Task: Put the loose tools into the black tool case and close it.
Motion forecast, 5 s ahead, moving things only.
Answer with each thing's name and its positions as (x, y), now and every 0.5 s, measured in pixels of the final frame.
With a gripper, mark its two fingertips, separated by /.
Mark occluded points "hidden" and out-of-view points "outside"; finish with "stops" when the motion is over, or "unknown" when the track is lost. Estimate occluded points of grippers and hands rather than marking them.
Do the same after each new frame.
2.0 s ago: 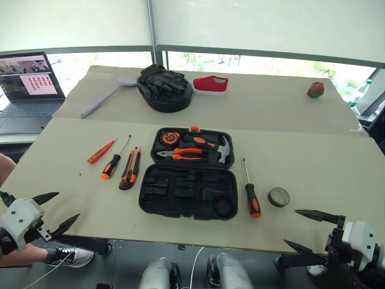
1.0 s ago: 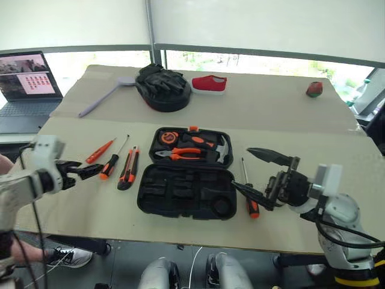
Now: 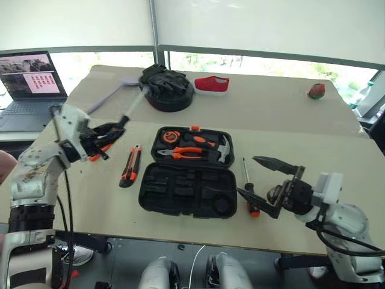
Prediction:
small black and orange screwdriver: (123, 120) (148, 139) (173, 157) (186, 169) (188, 170) (191, 171) (188, 172) (190, 172) (188, 172) (182, 172) (183, 171)
large black and orange screwdriver: (250, 192) (252, 192) (254, 192) (254, 192) (255, 193) (258, 194) (255, 193) (259, 194) (260, 192) (213, 163) (202, 175)
orange voltage tester pen: (103, 150) (105, 149) (107, 148) (106, 149) (108, 148) (111, 148) (109, 151) (111, 150) (111, 149) (103, 152) (104, 150)
orange and black utility knife: (131, 167) (133, 166) (134, 165) (134, 166) (136, 166) (139, 166) (136, 167) (139, 167) (138, 167) (132, 168) (133, 167)
roll of black tape: (278, 196) (280, 197) (282, 197) (282, 197) (283, 197) (286, 199) (283, 198) (286, 200) hidden (279, 196) (282, 197)
black tool case: (189, 173) (191, 172) (194, 172) (194, 171) (196, 171) (199, 173) (196, 173) (197, 173) (196, 173) (190, 172) (191, 172)
left gripper: (119, 123)/(125, 129) (142, 140)/(146, 145) (165, 156)/(168, 160) (189, 160)/(188, 168) (190, 166)/(191, 169) (194, 158)/(197, 169) (163, 164)/(165, 193) (174, 169)/(174, 202) (177, 170)/(178, 205) (161, 164)/(166, 194) (147, 167)/(156, 194)
right gripper: (252, 158)/(236, 188) (251, 163)/(237, 193) (251, 169)/(238, 198) (250, 174)/(239, 203) (250, 175)/(238, 202) (280, 187)/(260, 206) (302, 217)/(278, 228) (277, 197)/(259, 206) (265, 195)/(258, 203) (226, 164)/(220, 175) (212, 171)/(210, 178)

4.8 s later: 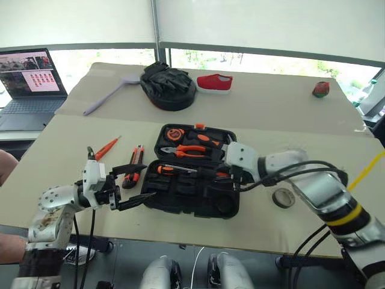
large black and orange screwdriver: (202, 172) (203, 179) (202, 179) (201, 180) (200, 180) (200, 181) stops
orange voltage tester pen: (105, 149) (103, 151) (102, 151) (100, 152) (99, 154) (100, 153) (105, 150) (104, 150) (103, 149) (131, 158) (165, 169)
roll of black tape: (283, 198) (280, 196) (279, 195) hidden hidden (276, 195) hidden (279, 197) hidden hidden (279, 196)
left gripper: (147, 166)/(156, 193) (147, 167)/(155, 196) (142, 175)/(150, 202) (142, 171)/(151, 197) (138, 168)/(149, 192) (82, 186)/(102, 197) (23, 196)/(50, 193) (70, 156)/(92, 160) (98, 148)/(111, 152) (128, 156)/(135, 161) (161, 165)/(162, 172)
right gripper: (212, 169)/(210, 175) (213, 173)/(211, 181) (213, 161)/(211, 182) (197, 168)/(196, 178) (186, 172)/(186, 175) (213, 166)/(208, 178) (243, 162)/(231, 189) (240, 143)/(224, 170) (240, 149)/(223, 175) (247, 157)/(231, 184) (255, 163)/(241, 192)

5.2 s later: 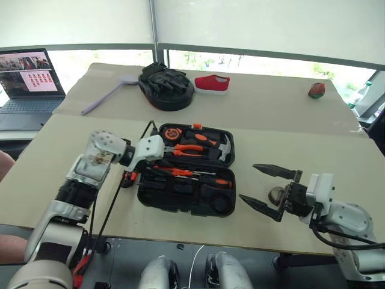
orange voltage tester pen: (175, 172) (173, 180) stops
left gripper: (171, 168)/(170, 175) (169, 176)/(167, 182) (170, 174)/(167, 190) (177, 165)/(173, 180) (178, 171)/(175, 176) (161, 168)/(161, 174) (135, 159)/(138, 168) (105, 172)/(115, 182) (118, 169)/(130, 174) (131, 166)/(145, 167) (125, 156)/(139, 159)
right gripper: (252, 166)/(239, 194) (249, 169)/(235, 197) (247, 170)/(234, 199) (238, 176)/(227, 205) (232, 182)/(221, 211) (233, 179)/(222, 207) (239, 172)/(227, 201) (243, 171)/(233, 201) (237, 166)/(226, 196) (230, 161)/(220, 192) (228, 159)/(218, 191)

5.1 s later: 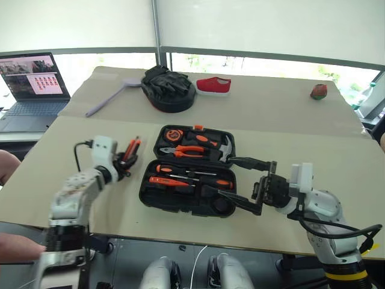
small black and orange screwdriver: (183, 171) (188, 172) (188, 171) (192, 170) (197, 166) stops
large black and orange screwdriver: (205, 181) (210, 182) (210, 181) (214, 181) (218, 175) stops
orange voltage tester pen: (170, 182) (176, 182) (176, 181) (179, 181) (185, 175) stops
orange and black utility knife: (127, 157) (174, 188) (186, 199) (189, 196) (194, 189) (196, 181) (195, 186) (197, 188) (196, 191) (193, 192) (193, 192)
black tool case: (189, 172) (196, 173) (195, 172) (199, 172) (204, 167) stops
left gripper: (122, 154)/(137, 157) (171, 181)/(168, 196) (183, 191)/(180, 206) (188, 190)/(186, 207) (192, 184)/(191, 199) (195, 176)/(193, 190) (194, 181)/(192, 195) (199, 180)/(196, 195) (204, 171)/(198, 196) (201, 164)/(196, 180) (198, 185)/(195, 189)
right gripper: (228, 159)/(218, 191) (248, 173)/(242, 208) (250, 181)/(244, 216) (248, 179)/(241, 214) (248, 178)/(240, 213) (248, 181)/(240, 214) (248, 182)/(240, 214) (247, 183)/(239, 214) (246, 182)/(238, 212) (244, 180)/(237, 209) (246, 182)/(238, 211)

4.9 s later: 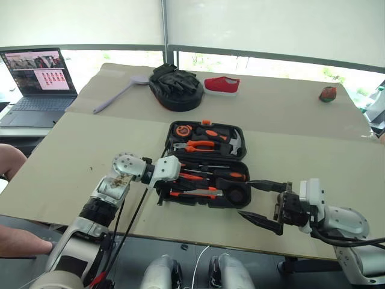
roll of black tape: (288, 200) (287, 200) (289, 201) (288, 200) (289, 199) (292, 201) (288, 196) (259, 195) (241, 194) (241, 195) (232, 193)
left gripper: (198, 185)/(196, 189) (198, 184)/(196, 188) (196, 181)/(195, 188) (174, 165)/(178, 185) (164, 172)/(168, 205) (186, 180)/(185, 216) (188, 175)/(187, 213) (182, 180)/(181, 213) (170, 178)/(172, 206) (139, 156)/(149, 169) (161, 158)/(161, 161)
right gripper: (245, 182)/(238, 211) (248, 182)/(240, 211) (268, 185)/(256, 213) (317, 204)/(297, 225) (313, 204)/(299, 229) (292, 198)/(282, 218) (287, 199)/(285, 204) (259, 198)/(257, 203) (243, 192)/(240, 198) (248, 162)/(244, 176) (240, 163)/(241, 167)

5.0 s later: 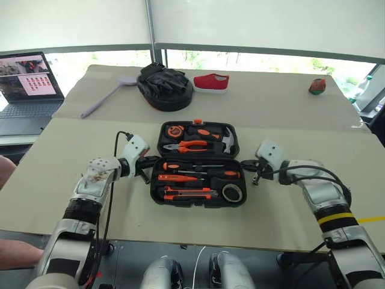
small black and orange screwdriver: (190, 166) (189, 182) (187, 185) (188, 185) (189, 182) (191, 176) (186, 181) hidden hidden hidden hidden
large black and orange screwdriver: (212, 173) (213, 193) (211, 196) (213, 195) (213, 192) (215, 185) (209, 189) hidden hidden hidden hidden
orange voltage tester pen: (179, 178) (176, 196) (175, 199) (176, 197) (176, 194) (179, 190) (173, 194) hidden hidden hidden hidden
orange and black utility knife: (187, 193) (185, 214) (183, 217) (184, 216) (184, 211) (189, 207) (182, 211) hidden hidden hidden hidden
roll of black tape: (232, 193) (233, 218) (232, 221) (233, 220) (233, 215) (237, 205) (230, 210) hidden hidden hidden hidden
black tool case: (198, 166) (197, 184) (196, 186) (197, 185) (197, 181) (200, 167) (195, 191) (199, 198) (196, 190) (193, 182) (191, 177)
left gripper: (161, 158)/(161, 161) (160, 171)/(159, 175) (142, 163)/(152, 172) (145, 154)/(156, 163) (156, 153)/(160, 159) (156, 148)/(159, 151) (139, 167)/(148, 180) (120, 159)/(135, 180) (132, 166)/(140, 180) (143, 173)/(145, 181) (146, 169)/(147, 171)
right gripper: (240, 163)/(241, 167) (238, 179)/(239, 183) (258, 159)/(248, 168) (254, 148)/(242, 157) (245, 155)/(239, 161) (244, 149)/(242, 153) (254, 175)/(248, 188) (266, 193)/(261, 207) (249, 190)/(246, 199) (231, 186)/(230, 191) (223, 181)/(223, 184)

